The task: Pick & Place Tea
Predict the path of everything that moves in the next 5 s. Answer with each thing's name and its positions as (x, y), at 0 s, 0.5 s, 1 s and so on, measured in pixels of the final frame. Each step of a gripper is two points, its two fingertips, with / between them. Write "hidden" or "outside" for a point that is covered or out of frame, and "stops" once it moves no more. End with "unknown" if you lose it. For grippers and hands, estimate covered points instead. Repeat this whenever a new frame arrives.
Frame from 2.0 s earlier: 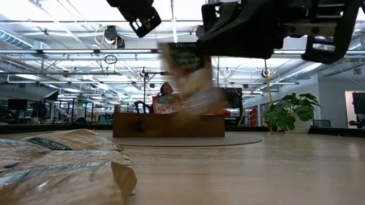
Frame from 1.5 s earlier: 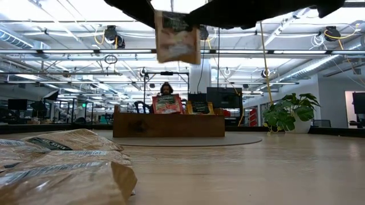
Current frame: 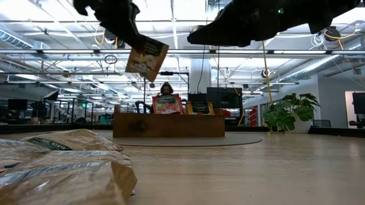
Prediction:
cinnamon apple tea packet: (147, 58) (143, 76) (139, 93) (136, 105) (135, 110) (134, 116) (134, 116) (134, 116) hidden hidden hidden
tan tea packet with green band: (72, 141) (72, 141) (72, 141) (72, 141) (72, 141) (72, 141) (72, 141) (72, 141) (65, 141) (50, 141) (38, 141)
robot's left gripper: (144, 50)/(144, 50) (132, 78)/(132, 78) (132, 97)/(132, 97) (132, 102)/(132, 102) (131, 102)/(131, 102) (131, 101)/(132, 102) (120, 68)/(118, 68) (112, 43)/(109, 42) (114, 42)/(111, 41) (116, 43)/(113, 42) (117, 43)/(115, 42)
robot's right gripper: (186, 39)/(186, 39) (187, 43)/(187, 43) (185, 36)/(185, 36) (186, 38)/(186, 38) (186, 39)/(186, 39) (187, 41)/(187, 41) (201, 63)/(201, 63) (162, 147)/(149, 138) (122, 158)/(106, 137) (109, 168)/(96, 146) (102, 160)/(102, 159)

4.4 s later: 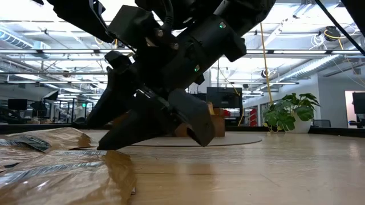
tan tea packet: (62, 186) (62, 186) (62, 186) (62, 186) (62, 186) (70, 177) (112, 150) (114, 145) (117, 129) (119, 120) hidden
tan tea packet: (70, 162) (70, 162) (70, 162) (70, 162) (70, 162) (105, 156) (162, 141) (163, 141) (165, 142) stops
tan tea packet with green band: (53, 141) (38, 141) (38, 141) (38, 141) (38, 141) (38, 141) (41, 144) (42, 144) (44, 144) stops
robot's left gripper: (115, 42)/(113, 41) (117, 43)/(115, 42) (117, 43)/(114, 42) (116, 43)/(113, 42) (121, 45)/(119, 43) (123, 43)/(121, 42) (123, 44)/(121, 42) (122, 44)/(120, 42) (122, 44)/(120, 42) (122, 44)/(121, 41) (157, 30)/(157, 24)
robot's right gripper: (113, 165)/(100, 144) (103, 161)/(100, 156) (87, 132)/(85, 128) (136, 12)/(88, 41) (11, 119)/(10, 119) outside (103, 126)/(103, 125) (124, 163)/(113, 137) (134, 171)/(133, 170) (134, 13)/(134, 13) outside

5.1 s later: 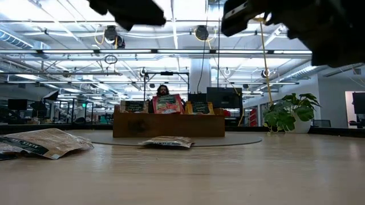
tan tea packet: hidden hidden (210, 1) (213, 1) (200, 18) (176, 45) (153, 72) (140, 91) (136, 101) (136, 106) (137, 111)
robot's left gripper: (166, 22)/(163, 15) outside outside outside outside outside (150, 56)/(150, 56) (136, 86)/(136, 86) (137, 90)/(137, 90) (136, 95)/(136, 95) (139, 102)/(139, 102)

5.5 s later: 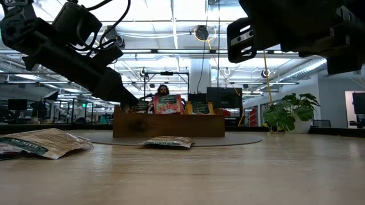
tan tea packet: (167, 142) (167, 142) (167, 142) (166, 142) (165, 142) (165, 142) (165, 142) (165, 142) (164, 142) (166, 142) (175, 139)
robot's left gripper: (138, 101)/(139, 102) (139, 73)/(142, 72) (151, 70)/(151, 70) (146, 111)/(146, 111) (139, 121)/(139, 121) (135, 132)/(135, 132) (132, 127)/(132, 127) (162, 51)/(162, 50) outside (154, 0)/outside (154, 15)/(153, 14)
robot's right gripper: outside outside outside/(240, 0) outside outside outside outside (225, 75)/(213, 73) (183, 96)/(165, 88) (181, 145)/(166, 135) (193, 179)/(179, 171)

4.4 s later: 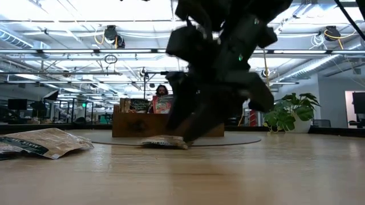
tan tea packet: (164, 142) (174, 139) (183, 136) hidden hidden hidden hidden hidden hidden hidden (173, 24)
robot's left gripper: outside (155, 12)/(154, 11) (151, 17)/(150, 15) (148, 13)/(147, 11) outside outside outside outside outside outside outside
robot's right gripper: (182, 137)/(166, 128) (190, 171)/(175, 162) (180, 151)/(179, 151) outside outside outside outside outside outside outside outside

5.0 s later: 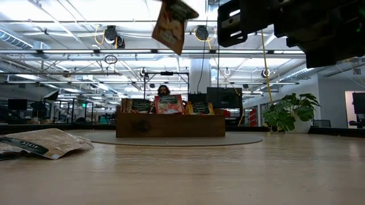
tan tea packet: (173, 24) (152, 17) (141, 77) (148, 96) (142, 101) (138, 105) (137, 112) stops
robot's left gripper: outside outside (136, 60)/(136, 60) (146, 79)/(146, 79) (137, 88)/(137, 88) (135, 87)/(135, 87) (133, 95)/(134, 95) (148, 67)/(152, 63) (151, 95)/(151, 95) (141, 110)/(141, 110) (133, 120)/(133, 120)
robot's right gripper: outside outside outside outside outside outside outside outside outside/(286, 3) stops

